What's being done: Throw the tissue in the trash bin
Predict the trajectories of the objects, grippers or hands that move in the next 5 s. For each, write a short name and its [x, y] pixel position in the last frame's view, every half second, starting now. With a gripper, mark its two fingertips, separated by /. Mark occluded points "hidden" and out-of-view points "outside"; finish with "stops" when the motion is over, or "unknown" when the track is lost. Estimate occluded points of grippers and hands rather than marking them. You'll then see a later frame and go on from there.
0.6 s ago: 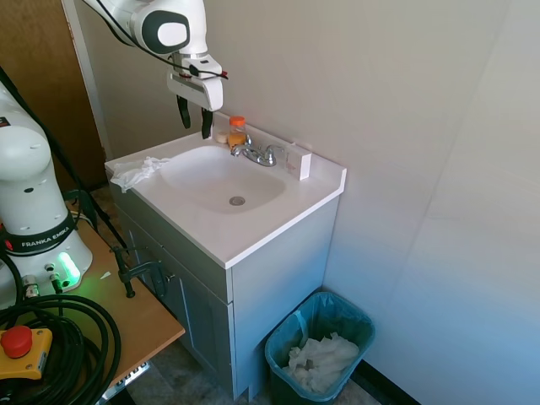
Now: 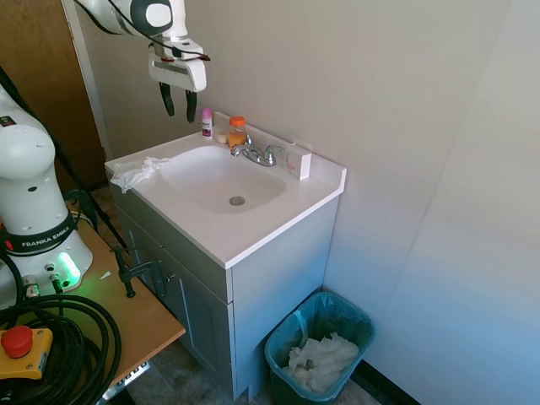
crumpled white tissue: [137, 171] [137, 171] [137, 171] [137, 171] [139, 171] [141, 171] [145, 168] [175, 140] [223, 141] [271, 182] [320, 222]
robot gripper with black fingers: [171, 116]/[191, 122] [157, 133]/[175, 140] [143, 150]/[160, 158] [135, 162]/[150, 170] [139, 164]/[150, 169] [143, 166]/[149, 169] [149, 165]/[152, 166] [176, 136]/[178, 137] [220, 136]/[223, 137] [268, 177]/[270, 178] [315, 217]/[317, 219]

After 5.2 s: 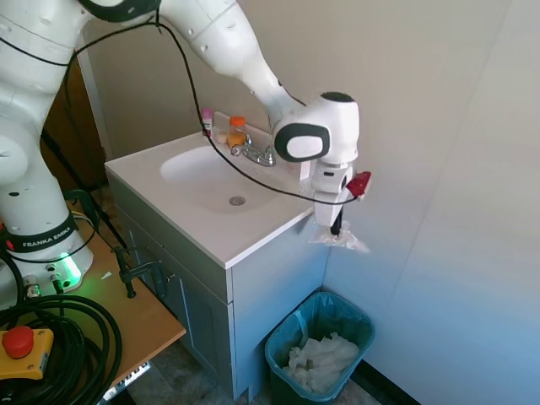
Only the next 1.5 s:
crumpled white tissue: [339, 239] [336, 262] [325, 300] [298, 366]
robot gripper with black fingers: [334, 233]/[336, 235] [336, 244]/[336, 250] [338, 244]/[339, 253] [343, 220]/[344, 231]

